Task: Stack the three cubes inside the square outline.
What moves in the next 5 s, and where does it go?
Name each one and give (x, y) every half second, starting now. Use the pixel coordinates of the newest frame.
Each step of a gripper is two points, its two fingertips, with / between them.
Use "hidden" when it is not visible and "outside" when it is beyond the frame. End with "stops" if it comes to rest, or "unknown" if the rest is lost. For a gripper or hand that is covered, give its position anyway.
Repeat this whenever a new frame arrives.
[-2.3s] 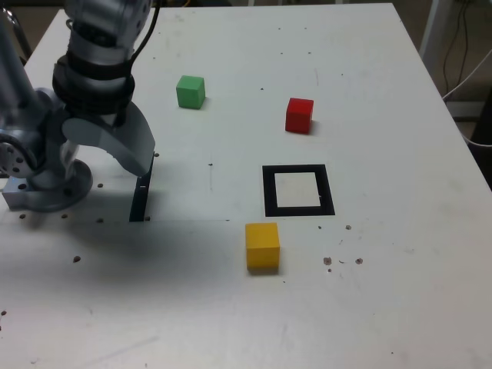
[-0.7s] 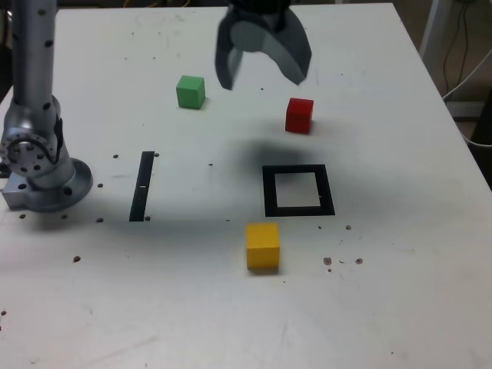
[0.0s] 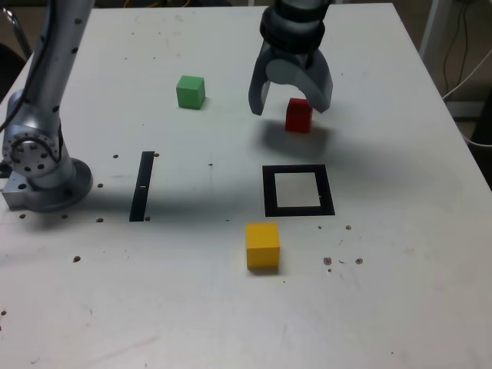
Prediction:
red cube: (299, 115) (299, 115) (299, 115) (297, 113) (291, 133) (287, 160) (290, 173) (294, 178) stops
gripper: (319, 124)/(265, 107) (313, 129)/(275, 117) (308, 130)/(284, 123) (299, 126)/(285, 122) (295, 144)/(280, 141) (290, 173)/(275, 170) (300, 189)/(280, 184) (343, 198)/(279, 184) (343, 191)/(277, 179) (314, 158)/(247, 150) (288, 183)/(214, 178)

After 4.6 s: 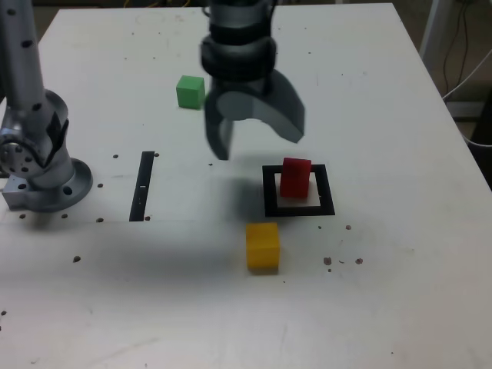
yellow cube: (262, 246) (262, 246) (262, 246) (262, 246) (261, 244) (260, 234) (255, 179) (266, 141) (282, 151) (289, 149) (293, 149)
gripper: (302, 156)/(233, 149) (296, 204)/(221, 197) (285, 231)/(208, 220) (287, 260)/(227, 251) (266, 268)/(239, 264) (269, 258)/(250, 255) (263, 198)/(246, 197) (272, 158)/(255, 155) (287, 168)/(271, 165) (294, 164)/(278, 161) (301, 164)/(285, 160)

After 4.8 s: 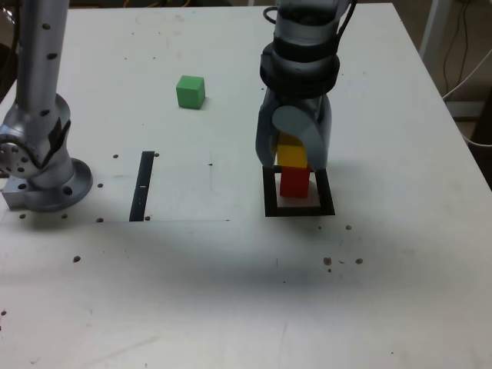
yellow cube: (293, 147) (293, 152) (294, 157) stops
green cube: (191, 92) (191, 92) (191, 92) (191, 92) (191, 92) (191, 92) (191, 92) (191, 92) (190, 92) (187, 92) (204, 92)
gripper: (298, 163)/(282, 160) (305, 169)/(287, 165) (313, 176)/(283, 169) (342, 179)/(275, 163) (313, 129)/(243, 117) (223, 73)/(161, 62) (210, 84)/(156, 73) (206, 109)/(161, 96) (203, 106)/(170, 96) (199, 105)/(172, 97) (194, 96)/(179, 92)

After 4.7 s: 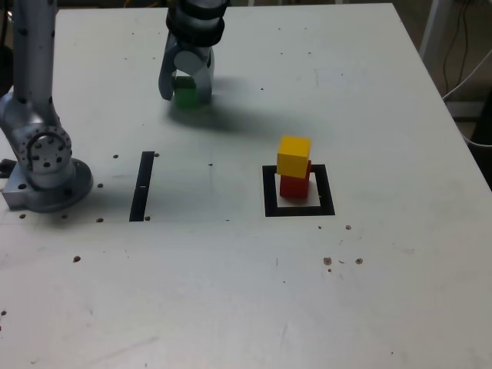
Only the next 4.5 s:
green cube: (186, 91) (217, 93) (248, 95) (269, 109) (281, 129) (285, 129) (291, 134) stops
gripper: (193, 100)/(175, 95) (201, 89)/(186, 84) (253, 78)/(234, 73) (282, 127)/(262, 121) (287, 141)/(268, 135) (296, 141)/(273, 133) (323, 152)/(272, 135) (341, 155)/(271, 131) (284, 103)/(211, 85) (189, 127)/(117, 113)

